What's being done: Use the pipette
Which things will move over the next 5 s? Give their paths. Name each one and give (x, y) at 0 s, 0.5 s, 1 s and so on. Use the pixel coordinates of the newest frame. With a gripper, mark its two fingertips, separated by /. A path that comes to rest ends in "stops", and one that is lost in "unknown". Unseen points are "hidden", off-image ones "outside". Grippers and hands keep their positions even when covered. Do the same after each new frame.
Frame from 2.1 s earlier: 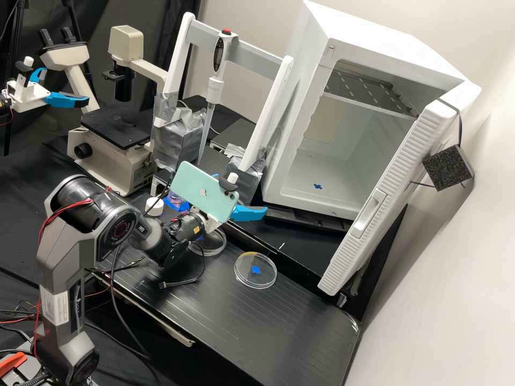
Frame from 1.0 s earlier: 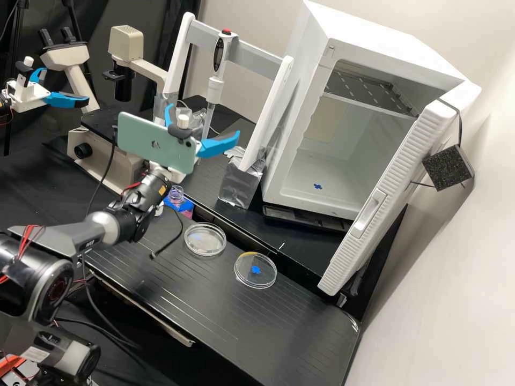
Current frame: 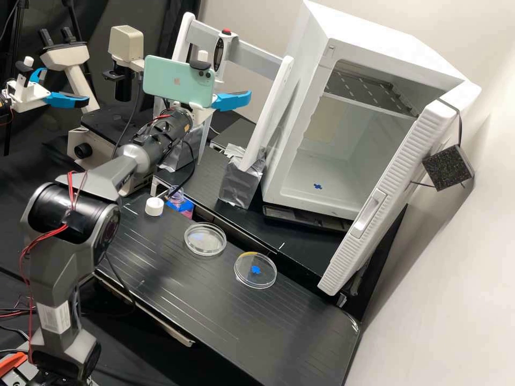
white pipette with red button: (215, 88) (215, 88) (215, 88) (215, 88) (215, 88) (215, 88) (216, 87) (220, 82) (224, 77) (217, 86) (204, 103)
robot's right gripper: (229, 86)/(211, 81) (233, 87)/(215, 81) (232, 88)/(214, 82) (230, 89)/(212, 83) (230, 89)/(212, 83) (228, 90)/(210, 83) (226, 88)/(208, 82) (226, 84)/(207, 78) (236, 79)/(218, 70) (231, 81)/(212, 70) (216, 105)/(197, 95)

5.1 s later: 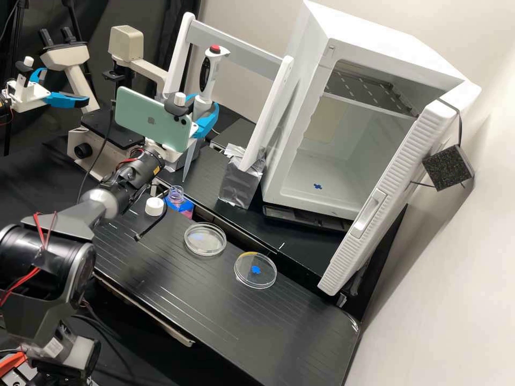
white pipette with red button: (201, 107) (200, 117) (196, 126) (194, 137) (190, 146) (187, 152) (188, 143) (195, 129) (206, 129) (215, 148) (224, 168)
robot's right gripper: (216, 107)/(197, 98) (215, 118)/(197, 109) (210, 124)/(193, 115) (207, 136)/(190, 126) (201, 153)/(184, 143) (198, 156)/(182, 146) (200, 145)/(183, 135) (205, 130)/(187, 118) (226, 131)/(207, 116) (245, 169)/(225, 151) (242, 177)/(223, 160)

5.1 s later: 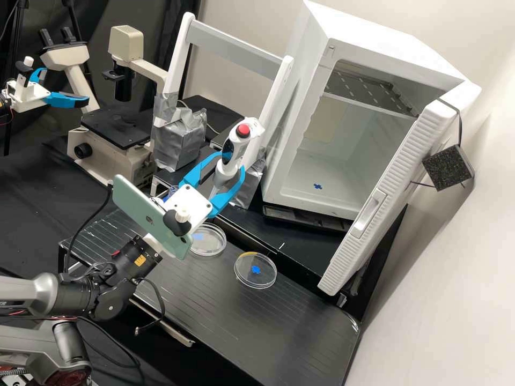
white pipette with red button: (225, 172) (208, 137) (191, 101) (196, 88) (206, 81) (209, 78) (216, 75) (218, 82) (217, 86) stops
robot's right gripper: (242, 177)/(222, 159) (231, 161)/(210, 144) (199, 99)/(177, 93) (219, 79)/(199, 72) (215, 83)/(196, 77) (220, 75)/(200, 68) (228, 74)/(209, 67) (230, 83)/(212, 75) (232, 88)/(214, 81) (246, 101)/(190, 77) (250, 99)/(194, 76)

